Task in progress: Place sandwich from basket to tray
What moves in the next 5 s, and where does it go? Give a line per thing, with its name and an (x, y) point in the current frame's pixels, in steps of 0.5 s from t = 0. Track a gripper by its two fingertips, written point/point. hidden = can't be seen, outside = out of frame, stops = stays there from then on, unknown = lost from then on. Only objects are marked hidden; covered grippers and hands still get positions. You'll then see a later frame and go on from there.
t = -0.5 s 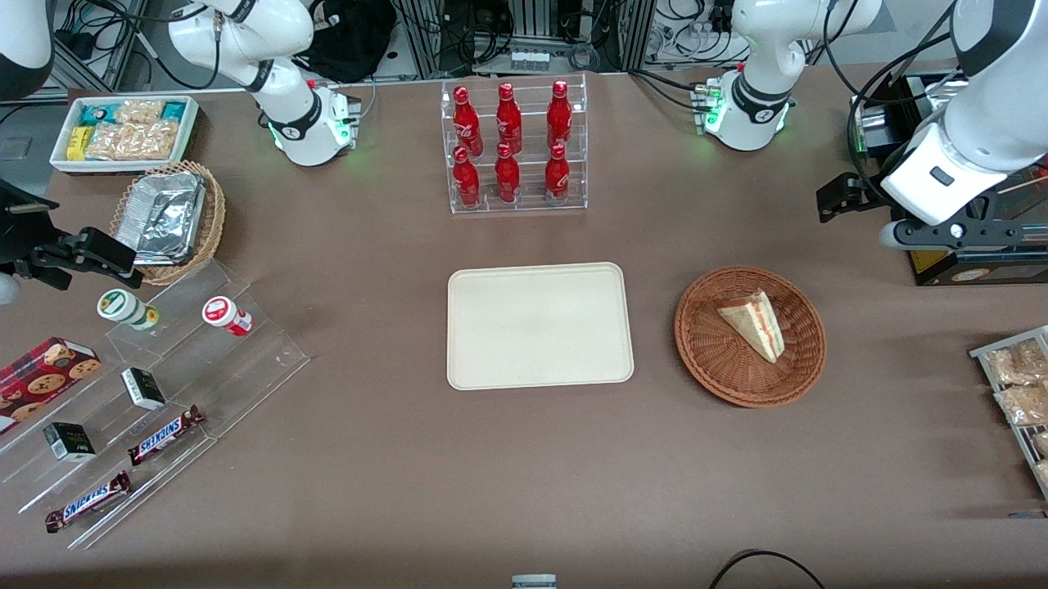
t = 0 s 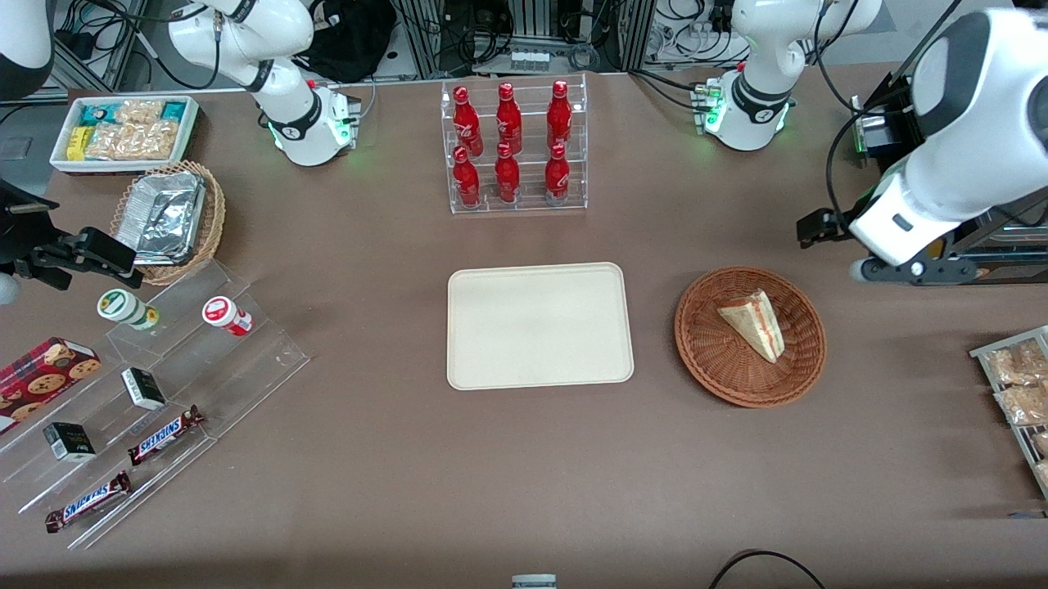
triangular sandwich: (755, 326) (755, 326) (755, 326) (755, 327) (755, 329) (754, 330) (736, 319) (685, 317) (612, 324) (572, 326) (558, 328)
gripper: (804, 243)/(865, 243) (765, 267)/(819, 268) (750, 287)/(799, 284) (744, 307)/(782, 289) (740, 318)/(768, 291) (748, 318)/(760, 307) (758, 304)/(763, 300) (687, 291)/(693, 289) (606, 293)/(613, 292) (564, 309)/(571, 307) (543, 308)/(549, 306)

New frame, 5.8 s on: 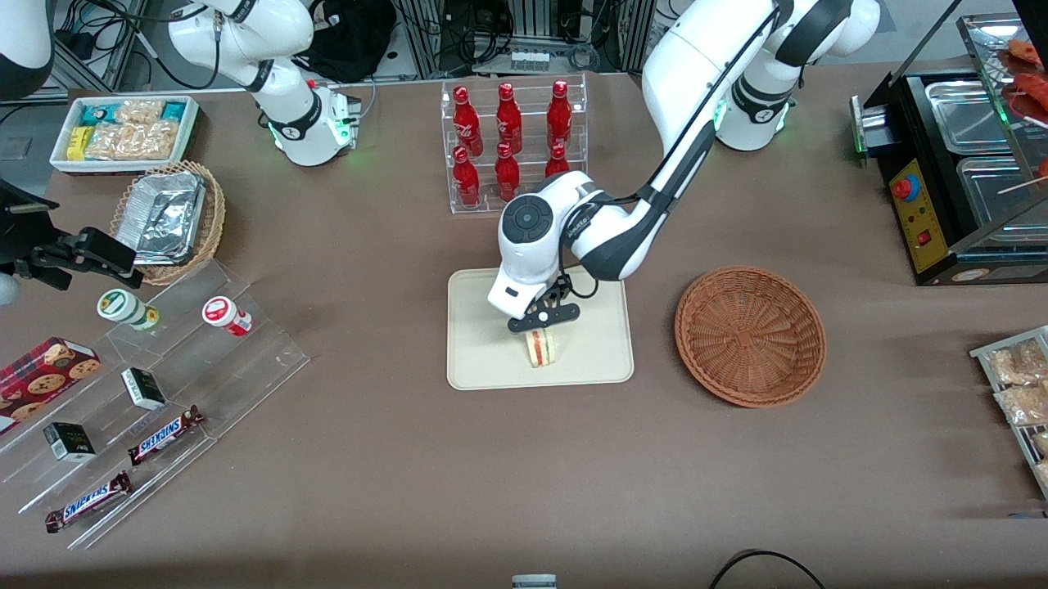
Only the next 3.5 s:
gripper: (523, 311)/(547, 306) (517, 306)/(562, 294) (582, 312)/(627, 291) (668, 315)/(718, 299) (727, 289)/(780, 278) (784, 250)/(840, 244) (819, 221)/(881, 218) unknown

